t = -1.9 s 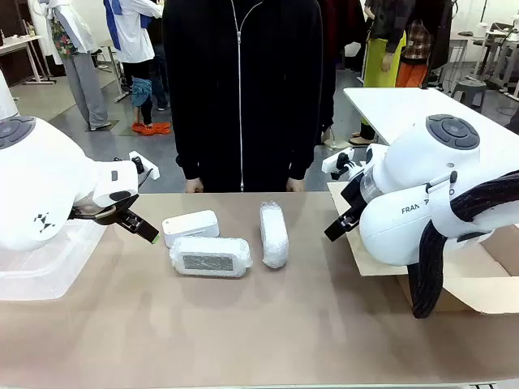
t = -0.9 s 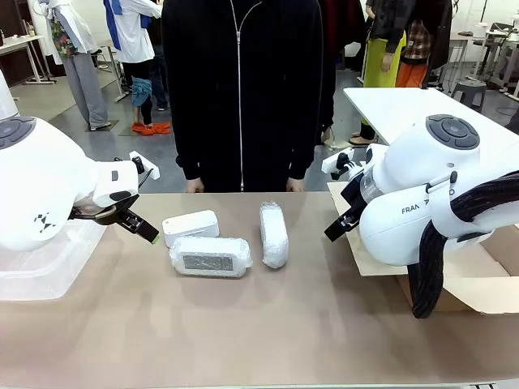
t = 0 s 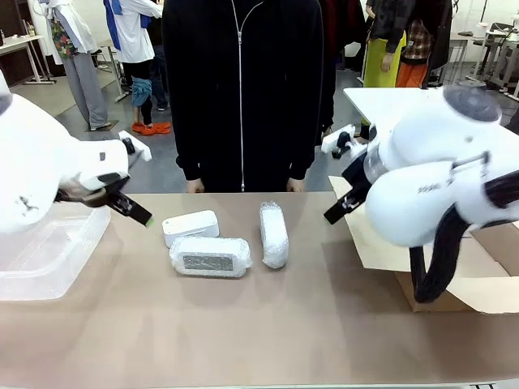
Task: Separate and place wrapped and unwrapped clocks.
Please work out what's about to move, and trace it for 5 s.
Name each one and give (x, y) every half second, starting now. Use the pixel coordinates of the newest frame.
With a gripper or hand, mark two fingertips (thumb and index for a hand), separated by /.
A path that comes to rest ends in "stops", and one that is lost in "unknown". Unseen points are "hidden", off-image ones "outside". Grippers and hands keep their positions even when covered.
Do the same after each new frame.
hand on the left: (202, 193)/(196, 198) (203, 193)/(197, 198) (203, 193)/(197, 198) (203, 193)/(197, 198) (202, 193)/(197, 198) (201, 193)/(195, 197) (192, 192)/(187, 196) (192, 192)/(186, 196) (191, 191)/(185, 195) (195, 191)/(190, 195) (201, 191)/(195, 195)
hand on the right: (288, 192)/(294, 198) (288, 192)/(294, 198) (288, 192)/(294, 198) (288, 192)/(294, 198) (281, 174)/(291, 181) (260, 154)/(278, 166) (237, 165)/(257, 181) (237, 167)/(256, 183) (236, 168)/(258, 183) (242, 169)/(264, 184) (249, 170)/(271, 186)
robot's left gripper: (150, 225)/(122, 208) (120, 200)/(94, 185) (89, 193)/(72, 172) (86, 200)/(71, 177) stops
robot's right gripper: (355, 201)/(328, 221) (358, 174)/(339, 198) (367, 166)/(356, 194) (369, 165)/(358, 193) (370, 163)/(360, 191) (370, 163)/(360, 191) (370, 163)/(360, 191) (370, 163)/(360, 191) (370, 163)/(360, 191) (370, 163)/(360, 191) (367, 167)/(351, 190)

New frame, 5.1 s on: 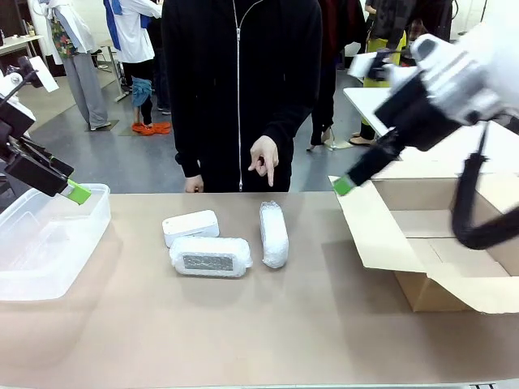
bubble-wrapped white clock: (274, 235) (274, 235) (274, 235) (274, 235) (274, 235) (274, 235) (274, 235) (275, 228) (277, 217) (274, 183) (272, 178)
robot's right gripper: (358, 171)/(336, 190) (307, 183)/(265, 186) (314, 213)/(276, 214) (300, 220)/(264, 220) (291, 221)/(256, 222) (291, 230)/(257, 231) (285, 232)/(260, 235) (278, 232)/(268, 233) (286, 213)/(265, 215) (284, 172)/(259, 175) (285, 172)/(259, 176)

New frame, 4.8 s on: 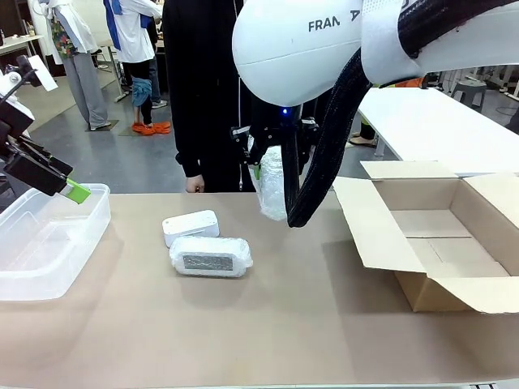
bubble-wrapped white clock: (272, 177) (272, 178) (272, 178) (272, 178) (341, 182) (411, 186) (448, 195) (433, 218) (426, 238) (426, 243) (426, 243)
robot's right gripper: (285, 172)/(259, 176) (284, 173)/(258, 176) (285, 172)/(259, 176) (287, 170)/(261, 174) (415, 145)/(388, 146) (470, 179)/(444, 180) (467, 182)/(442, 183) (442, 212)/(420, 214) (441, 218)/(409, 221) (447, 217)/(409, 220) (459, 199)/(420, 202)

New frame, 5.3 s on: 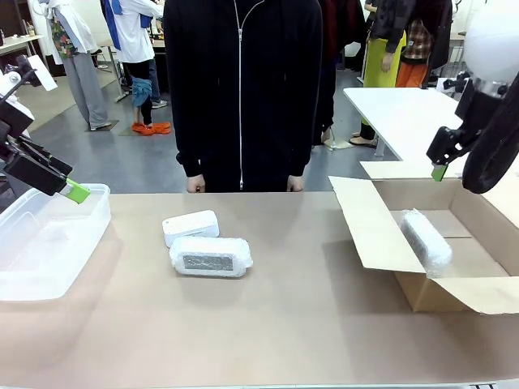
hand on the right: (288, 191)/(294, 194) (288, 191)/(294, 194) (287, 191)/(294, 194) (288, 191)/(294, 194) (288, 191)/(294, 194) (288, 191)/(294, 194) (288, 191)/(294, 194) (287, 191)/(294, 194) (277, 173)/(286, 177) (232, 142)/(247, 159) (210, 144)/(225, 169)
robot's right gripper: (481, 176)/(437, 179) (482, 168)/(437, 173) (482, 169)/(437, 173) (482, 169)/(437, 173) (463, 163)/(421, 168) (349, 149)/(319, 160) (325, 165)/(305, 180) (326, 163)/(307, 179) stops

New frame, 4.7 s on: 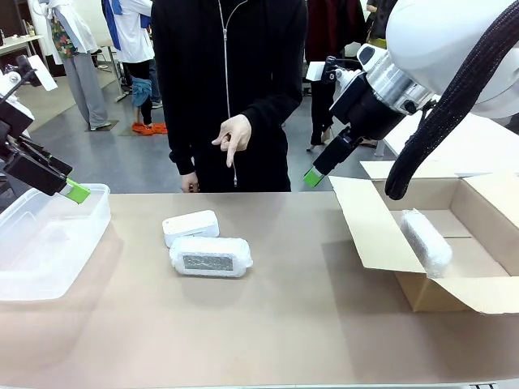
hand on the right: (212, 143)/(229, 167) (208, 145)/(223, 170) (214, 144)/(227, 170) (220, 147)/(231, 174) (223, 147)/(234, 174) (225, 147)/(236, 173) (225, 146)/(235, 172) outside outside outside outside
robot's right gripper: (327, 166)/(308, 182) (327, 166)/(308, 182) (327, 166)/(308, 182) (312, 167)/(297, 187) (205, 184)/(199, 211) (197, 193)/(194, 221) (205, 213)/(201, 241) (215, 236)/(209, 263) (216, 244)/(211, 270) (214, 251)/(210, 269) (212, 256)/(211, 261)

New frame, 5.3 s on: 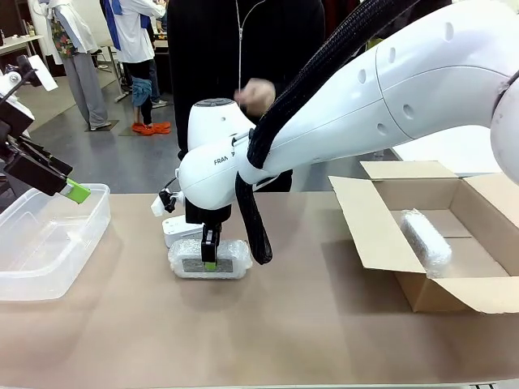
bubble-wrapped white clock: (209, 259) (208, 230) (209, 226) (210, 222) (211, 218) (211, 218) (211, 218) (242, 157) (394, 142) (446, 148) (459, 159)
hand on the right: (236, 99)/(251, 113) (290, 152)/(300, 155) (291, 165)/(299, 168) (291, 178)/(298, 181) (291, 190)/(297, 194) stops
robot's right gripper: (212, 256)/(211, 262) (212, 225)/(209, 240) (214, 209)/(210, 226) (216, 210)/(212, 226) (216, 210)/(212, 226) (216, 209)/(212, 226) (216, 209)/(212, 226) (252, 150)/(242, 164) (412, 127)/(391, 132) (466, 148)/(445, 153) (466, 152)/(446, 157)

